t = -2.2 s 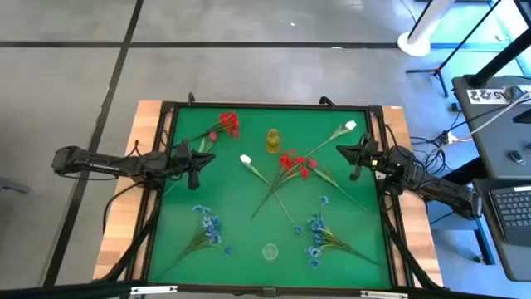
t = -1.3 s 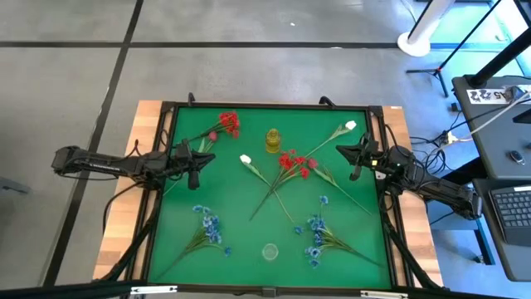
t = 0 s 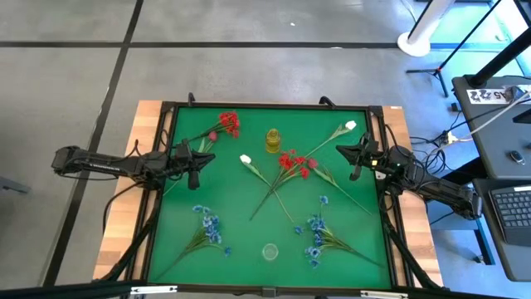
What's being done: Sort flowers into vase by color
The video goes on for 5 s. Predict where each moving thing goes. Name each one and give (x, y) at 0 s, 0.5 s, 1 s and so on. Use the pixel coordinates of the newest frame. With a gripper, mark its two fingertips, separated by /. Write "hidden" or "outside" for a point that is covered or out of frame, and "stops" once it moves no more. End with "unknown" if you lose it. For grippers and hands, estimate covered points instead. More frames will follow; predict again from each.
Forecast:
robot's right gripper: (336, 148)/(336, 148) (336, 148)/(336, 148) (336, 148)/(336, 148) (342, 142)/(342, 142) (334, 145)/(334, 145) (317, 158)/(317, 155) (305, 172)/(307, 170) (321, 175)/(324, 169) (331, 185)/(335, 179) stops

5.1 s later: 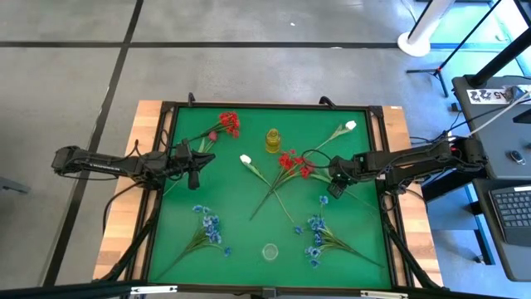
dark red tulip: (334, 184) (334, 182) (314, 158) (294, 114) (282, 94) (280, 91) (276, 92) (272, 98) (269, 107) stops
robot's right gripper: (333, 184)/(338, 179) (335, 182)/(338, 180) (321, 167)/(321, 167) (289, 117)/(289, 117) (277, 99)/(277, 99) (277, 99)/(277, 99) (276, 98)/(276, 98) (272, 107)/(273, 106) (274, 118)/(275, 109) (289, 120)/(289, 110) (301, 133)/(301, 121)

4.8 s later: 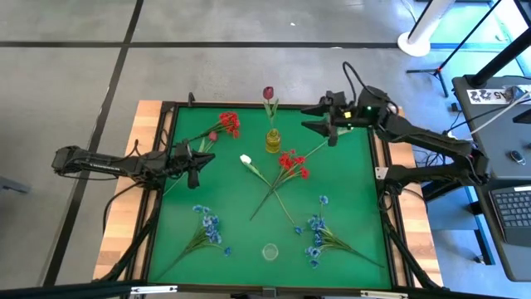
red flower bunch: (286, 172) (286, 172) (286, 172) (286, 172) (286, 172) (286, 172) (286, 172) (283, 168) (277, 160) (276, 150) (274, 141)
robot's left gripper: (215, 156)/(215, 156) (214, 152)/(214, 153) (219, 158)/(220, 159) (249, 171)/(249, 172) (268, 183)/(269, 184) (269, 184)/(270, 189) (273, 182)/(277, 191) (272, 178)/(277, 187) (273, 182)/(275, 185) (273, 170)/(273, 170) (267, 154)/(267, 154)
robot's right gripper: (301, 124)/(301, 113) (297, 150)/(297, 135) (294, 165)/(291, 152) (295, 152)/(295, 141) (299, 144)/(301, 134) (301, 143)/(304, 133) (301, 142)/(304, 132) (301, 144)/(304, 133) (301, 144)/(305, 134) (303, 142)/(306, 132) (310, 141)/(313, 130)

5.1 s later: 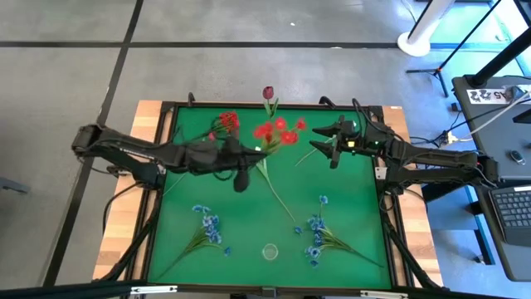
red flower bunch: (274, 139) (270, 114) (277, 91) (279, 95) (280, 105) stops
robot's left gripper: (265, 155)/(265, 155) (268, 130)/(268, 131) (279, 104)/(280, 105) (282, 108)/(282, 108) (280, 111)/(283, 115) (270, 116)/(277, 127) (236, 128)/(243, 138) (229, 154)/(235, 163) (239, 165)/(244, 174) (242, 168)/(247, 178) (235, 162)/(240, 173)
robot's right gripper: (310, 141)/(313, 130) (309, 141)/(312, 130) (308, 141)/(311, 130) (305, 142)/(309, 131) (305, 142)/(309, 131) (305, 142)/(309, 131) (319, 130)/(328, 124) (316, 137)/(325, 132) (297, 162)/(303, 154) (271, 178)/(276, 169) (265, 175)/(271, 166)

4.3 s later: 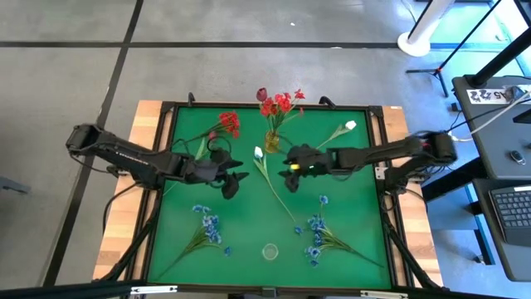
white tulip: (267, 177) (267, 177) (267, 177) (269, 177) (265, 177) (256, 174) (262, 198) (279, 223) (270, 227) stops
robot's left gripper: (243, 165)/(248, 175) (237, 161)/(243, 172) (238, 173)/(239, 183) stops
robot's right gripper: (278, 173)/(284, 163) (264, 176)/(271, 166) (264, 178)/(271, 168) (267, 179)/(272, 172) (262, 178)/(263, 177) (259, 167)/(259, 166) (262, 203)/(262, 202) (278, 232)/(278, 232) (270, 237)/(270, 237) (259, 233)/(258, 230) (264, 245)/(260, 230)

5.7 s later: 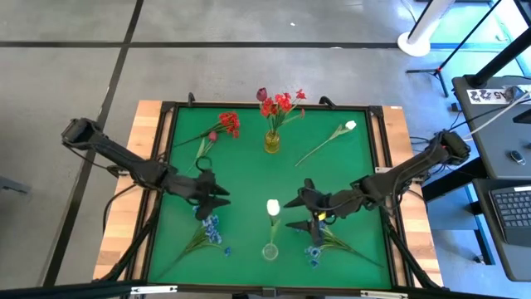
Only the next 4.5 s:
blue flower bunch: (203, 235) (203, 235) (203, 235) (202, 234) (208, 226) (225, 207) (228, 212) (245, 223) (268, 226) (269, 235)
robot's left gripper: (229, 196)/(229, 203) (200, 215)/(201, 223) (188, 240)/(192, 249) (187, 237)/(194, 249) (192, 233)/(194, 235) (226, 214)/(226, 214) (235, 226)/(235, 226) (260, 243)/(260, 243) (276, 238)/(276, 239) (275, 236)/(272, 247)
robot's right gripper: (286, 225)/(285, 207) (290, 214)/(291, 197) (290, 212)/(292, 195) (290, 211)/(292, 194) (290, 210)/(292, 194) (301, 197)/(306, 182) (306, 191)/(313, 178) stops

